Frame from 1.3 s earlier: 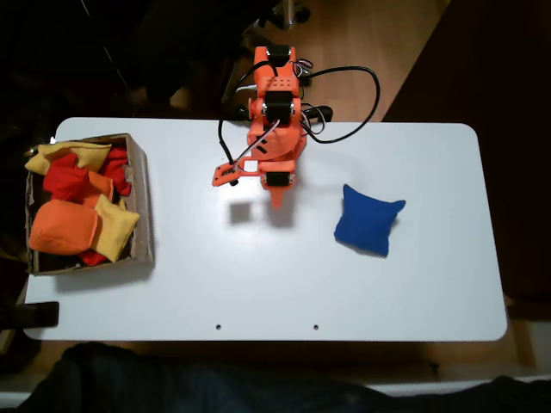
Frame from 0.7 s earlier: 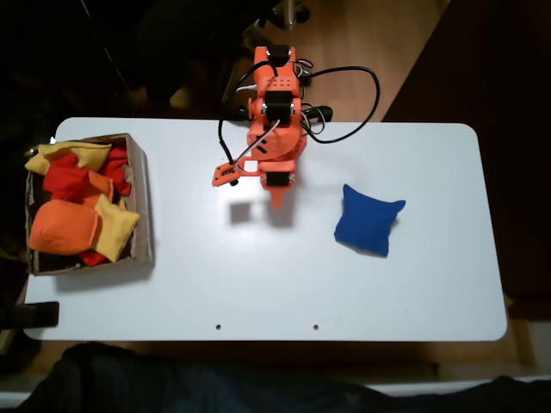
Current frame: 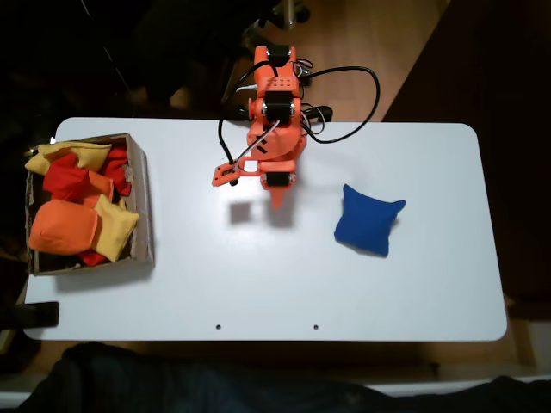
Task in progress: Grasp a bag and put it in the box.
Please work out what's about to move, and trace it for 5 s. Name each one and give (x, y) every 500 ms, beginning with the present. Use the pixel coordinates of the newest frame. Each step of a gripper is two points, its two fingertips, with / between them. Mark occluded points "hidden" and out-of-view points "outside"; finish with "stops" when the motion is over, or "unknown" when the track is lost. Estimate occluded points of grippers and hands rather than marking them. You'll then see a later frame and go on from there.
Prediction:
gripper: (277, 208)/(277, 208) (277, 208)/(277, 208) (277, 208)/(277, 208) (277, 208)/(277, 208) (278, 208)/(278, 208) (279, 208)/(279, 208) (280, 208)/(280, 208) (280, 210)/(280, 210) (282, 220)/(282, 220) (286, 231)/(286, 231) (312, 236)/(312, 236)

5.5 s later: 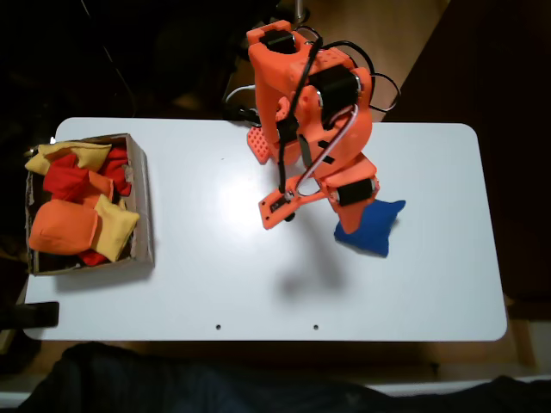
blue bean bag: (368, 221) (368, 221) (368, 221) (368, 221) (368, 221) (368, 221) (368, 221) (368, 221) (366, 222) (358, 221) (343, 220)
gripper: (350, 231)/(350, 231) (379, 228)/(379, 228) (396, 221)/(397, 221) (396, 216)/(401, 218) (384, 212)/(415, 223) (362, 204)/(399, 219) (351, 206)/(392, 222) (345, 211)/(384, 227) (343, 214)/(375, 227) (345, 215)/(357, 220) (349, 213)/(358, 217)

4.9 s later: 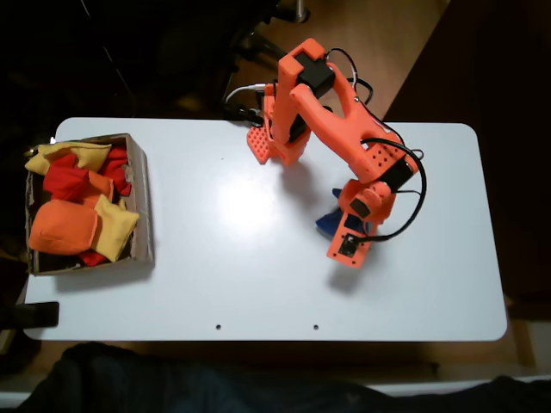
blue bean bag: (350, 219) (316, 228) (283, 237) (243, 239) (177, 209) (122, 179) (90, 176) (70, 177) (67, 179) (78, 179) (90, 179)
gripper: (347, 212)/(356, 217) (351, 217)/(361, 222) (306, 231)/(314, 239) (246, 225)/(248, 233) (185, 199)/(182, 206) (138, 173)/(131, 177) (107, 169)/(97, 173) (83, 171)/(72, 174) (76, 174)/(65, 179) (75, 177)/(65, 182) (95, 173)/(88, 178)

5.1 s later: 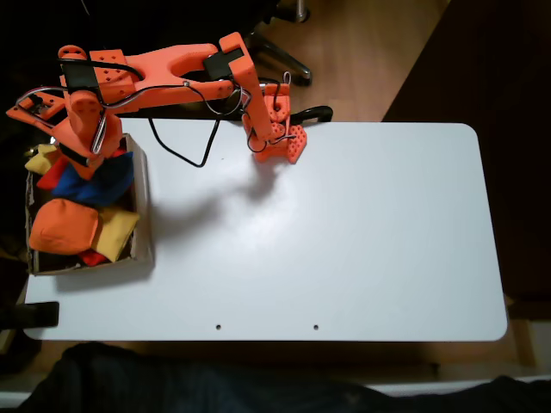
blue bean bag: (96, 179) (86, 173) (78, 168) (81, 171) (91, 178) (95, 180) stops
gripper: (101, 172)/(94, 178) (96, 166)/(90, 171) (82, 159)/(75, 163) (83, 162)/(74, 170) (102, 173)/(87, 191) (103, 173)/(79, 201) (91, 174)/(61, 201) (104, 180)/(74, 204) (124, 182)/(94, 198) (151, 191)/(116, 186) (200, 203)/(178, 197)

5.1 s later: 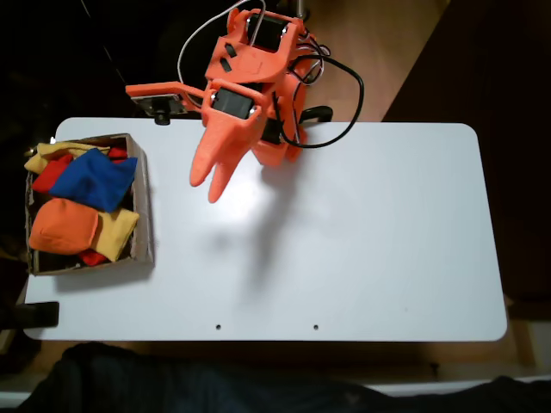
gripper: (211, 204)/(191, 196) (265, 207)/(260, 199) (283, 213)/(283, 211) (288, 214)/(289, 215) (287, 218)/(287, 218) (277, 221)/(277, 221) (275, 211)/(275, 211) stops

